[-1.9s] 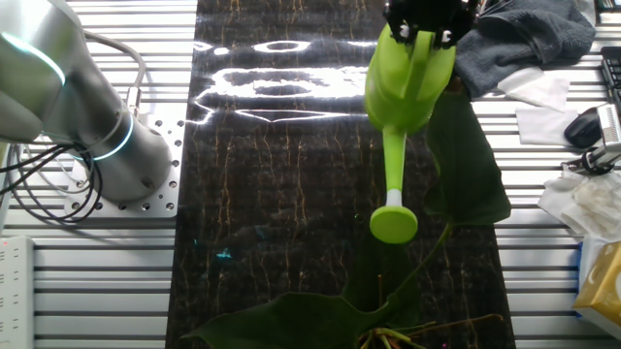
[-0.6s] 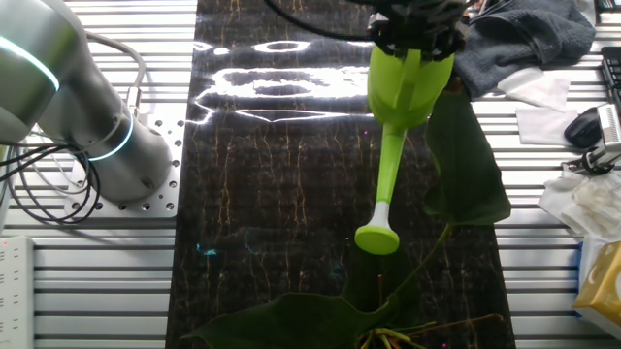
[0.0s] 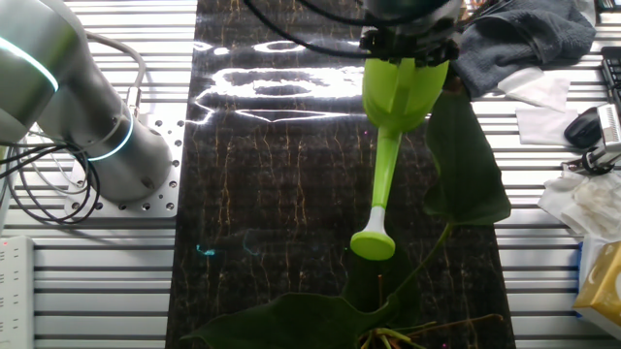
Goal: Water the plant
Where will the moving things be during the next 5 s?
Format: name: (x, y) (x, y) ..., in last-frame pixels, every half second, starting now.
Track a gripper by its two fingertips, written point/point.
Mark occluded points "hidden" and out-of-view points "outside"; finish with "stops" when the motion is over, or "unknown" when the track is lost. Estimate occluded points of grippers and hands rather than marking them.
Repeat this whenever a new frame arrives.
green watering can: (397, 126) (398, 123) (408, 111) (408, 109) (407, 105) (406, 100) (405, 97) (402, 99) (400, 100) (404, 108) (410, 108)
gripper: (400, 62)/(411, 64) (404, 58)/(416, 60) (414, 49)/(426, 51) (413, 49)/(425, 50) (410, 47)/(423, 49) (410, 47)/(422, 48) (408, 47)/(421, 48) (404, 47)/(416, 48) (402, 47)/(415, 49) (408, 45)/(420, 47) (416, 42)/(428, 44)

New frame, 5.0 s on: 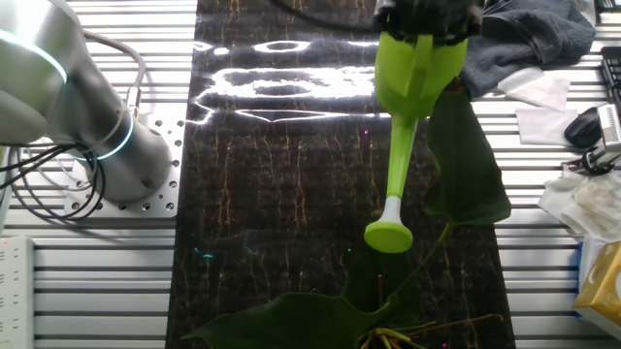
green watering can: (410, 108) (409, 101) (408, 90) (410, 83) (412, 78) (409, 77) (403, 81) (402, 86) (401, 91) (401, 95) (406, 102)
gripper: (416, 42)/(428, 44) (417, 34)/(429, 35) (416, 22)/(428, 24) (419, 16)/(430, 17) (420, 12)/(431, 14) (414, 20)/(425, 21) (410, 29)/(420, 30) (409, 35)/(418, 36) (406, 41)/(416, 43) (407, 49)/(416, 51) (409, 58)/(418, 59)

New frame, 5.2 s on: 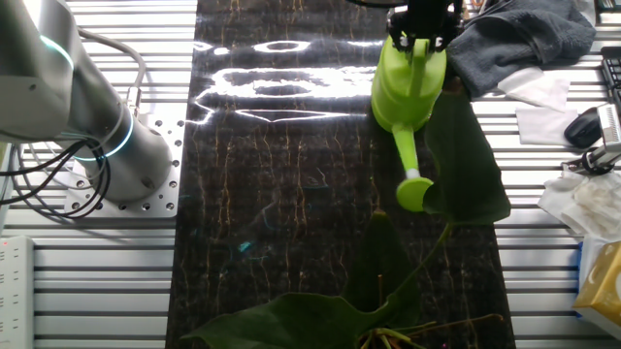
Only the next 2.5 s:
gripper: (411, 62)/(420, 62) (407, 67)/(416, 67) (407, 67)/(416, 67) (407, 62)/(420, 63) (401, 58)/(428, 59) (383, 34)/(440, 39)

